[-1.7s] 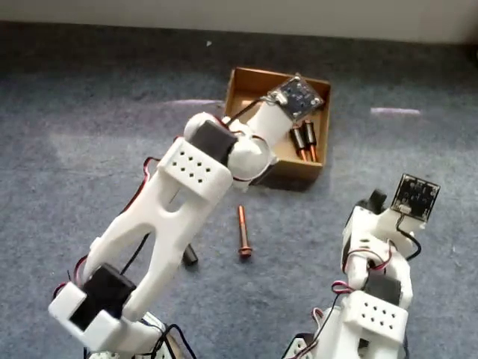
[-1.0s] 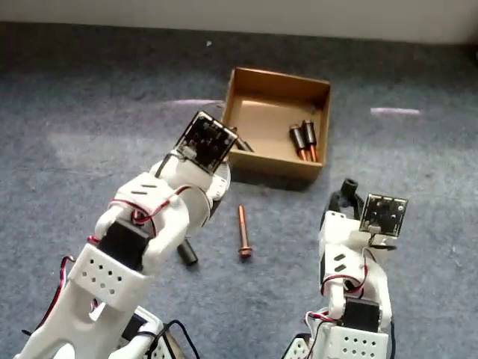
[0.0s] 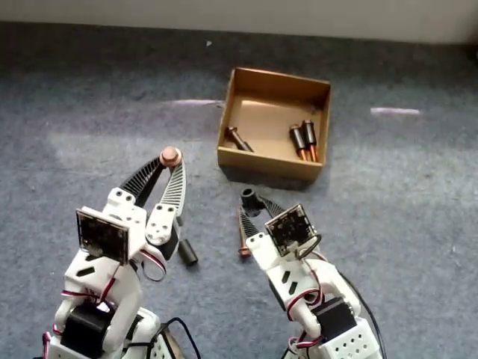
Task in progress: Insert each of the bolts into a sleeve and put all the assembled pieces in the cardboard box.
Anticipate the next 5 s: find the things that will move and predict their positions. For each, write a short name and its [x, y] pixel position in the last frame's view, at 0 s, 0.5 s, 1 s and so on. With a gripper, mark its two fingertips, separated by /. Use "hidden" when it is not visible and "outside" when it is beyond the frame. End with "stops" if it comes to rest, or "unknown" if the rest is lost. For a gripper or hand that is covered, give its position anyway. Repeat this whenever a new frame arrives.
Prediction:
copper bolt: [172, 163] [186, 165] [201, 168] [215, 172] [233, 178] [259, 174] [261, 191] [286, 183] [288, 170] [282, 116] [279, 136]
black sleeve: [250, 200] [242, 196] [233, 192] [226, 188] [236, 182] [258, 173] [260, 189] [285, 180] [287, 167] [280, 111] [277, 130]
left gripper: [163, 157]/[180, 157] [175, 158]/[193, 158] [187, 159]/[205, 159] [200, 162]/[218, 163] [212, 171]/[232, 177] [217, 174]/[241, 185] [213, 182]/[217, 185] [137, 177]/[141, 178] [134, 194]/[139, 195] stops
right gripper: [241, 206]/[258, 197] [233, 202]/[248, 191] [225, 199]/[239, 185] [219, 195]/[232, 180] [228, 189]/[243, 172] [247, 182]/[267, 163] [250, 193]/[267, 181] [275, 182]/[293, 175] [279, 173]/[295, 167] [272, 120]/[288, 114] [272, 137]/[287, 132]

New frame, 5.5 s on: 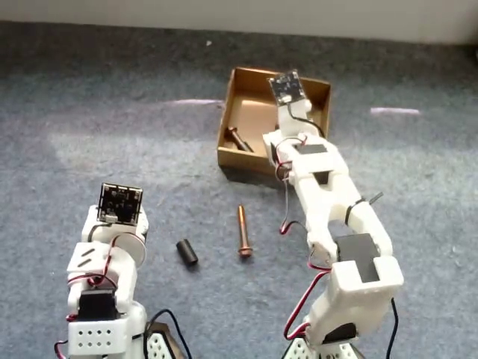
black sleeve: [187, 253] [187, 253] [187, 253] hidden hidden hidden hidden [238, 215] [260, 211] [297, 203] [328, 197]
left gripper: [121, 198]/[125, 199] [97, 203]/[102, 203] [89, 205]/[94, 205] [87, 205]/[92, 205] [87, 205]/[92, 205] [87, 205]/[92, 205] [87, 205]/[92, 205] [87, 205]/[92, 205] [91, 204]/[95, 204] [96, 203]/[100, 203] [107, 203]/[111, 204]
right gripper: [272, 138]/[296, 130] [256, 156]/[279, 147] [202, 228]/[223, 213] [183, 254]/[203, 237] [175, 257]/[196, 242] [178, 257]/[193, 247] [181, 256]/[195, 246] [212, 237]/[227, 229] [252, 218]/[269, 214] [287, 208]/[305, 207] [316, 200]/[334, 202]

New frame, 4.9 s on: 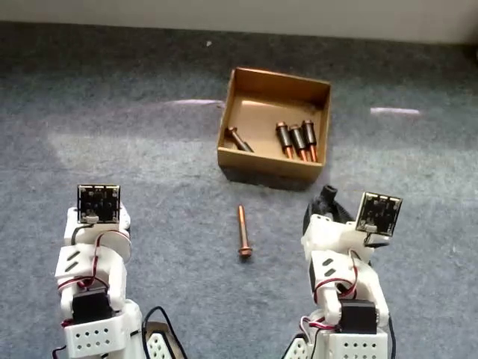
copper bolt: [243, 233] [243, 233] [243, 233] [243, 233] [243, 233] [236, 231] [227, 229] [208, 220] [181, 206] [155, 193] [155, 193]
left gripper: [100, 202]/[105, 202] [134, 209]/[139, 210] [168, 216]/[173, 219] [198, 222]/[207, 225] [212, 223]/[236, 225] [224, 223]/[241, 225] [224, 220]/[232, 221] [201, 213]/[207, 212] [166, 204]/[170, 200] [132, 196]/[132, 188] [125, 195]/[135, 190]

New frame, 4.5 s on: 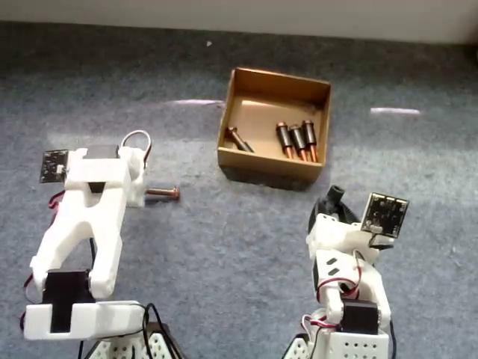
left gripper: [132, 196]/[132, 188] [125, 195]/[135, 190] [118, 194]/[137, 192] [121, 186]/[140, 197] [143, 181]/[150, 204] [153, 181]/[156, 201] [160, 184]/[162, 198] [167, 186]/[168, 194] [169, 185]/[171, 193] [170, 184]/[174, 192] [171, 182]/[179, 188]

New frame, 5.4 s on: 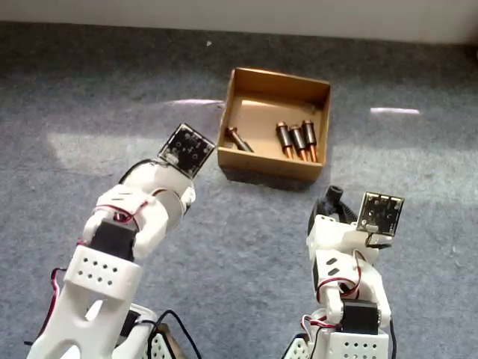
copper bolt: hidden [172, 177] [168, 166] [179, 136] [219, 156] [221, 162] [223, 168] [233, 176] [242, 184] [258, 187] [278, 187]
black sleeve: [333, 197] [294, 198] [250, 187] [232, 188] [232, 188] [232, 189] [232, 190] [238, 188] [243, 187] [257, 185] [277, 184]
left gripper: [170, 179]/[179, 185] [170, 167]/[184, 171] [163, 155]/[179, 159] [162, 129]/[181, 129] [203, 147]/[222, 150] [206, 152]/[224, 156] [208, 157]/[226, 161] [209, 164]/[231, 170] [209, 171]/[236, 179] [196, 164]/[210, 168] [175, 161]/[179, 162]
right gripper: [320, 200]/[340, 203] [282, 203]/[301, 202] [240, 194]/[258, 187] [223, 194]/[240, 184] [223, 194]/[240, 184] [224, 195]/[240, 184] [224, 196]/[240, 184] [229, 194]/[245, 182] [235, 193]/[251, 180] [248, 190]/[265, 180] [266, 188]/[285, 181]

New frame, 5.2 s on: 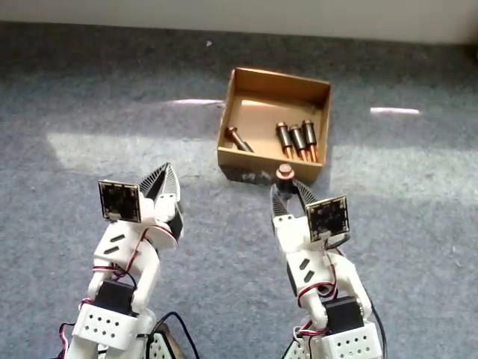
copper bolt: [285, 141] [285, 141] [285, 141] [285, 141] [284, 141] [281, 141] [279, 142] [267, 150] stops
black sleeve: [284, 137] [284, 137] [284, 137] [284, 137] [283, 137] [280, 138] [277, 139] [263, 147] stops
copper bolt: [286, 186] [306, 203] [312, 190] [304, 160] [299, 142] stops
black sleeve: [285, 183] [306, 200] [311, 185] [303, 155] [298, 137] stops
assembled bolt and sleeve: [299, 142] [299, 142] [299, 142] hidden hidden hidden hidden [290, 147] stops
left gripper: [167, 163]/[170, 164] [167, 182]/[171, 182] [167, 182]/[171, 182] [167, 182]/[171, 182] [167, 182]/[171, 182] [167, 182]/[171, 182] [167, 182]/[171, 182] [167, 182]/[171, 182] [167, 182]/[171, 182] [167, 184]/[171, 184] [167, 188]/[170, 188]
right gripper: [274, 187]/[294, 181] [296, 206]/[314, 202] [299, 192]/[320, 188] [292, 160]/[311, 155] [289, 140]/[307, 135] [292, 138]/[311, 134] [295, 135]/[314, 132] [298, 128]/[311, 126] [305, 153]/[312, 152] [306, 177]/[312, 176] [305, 200]/[311, 199]

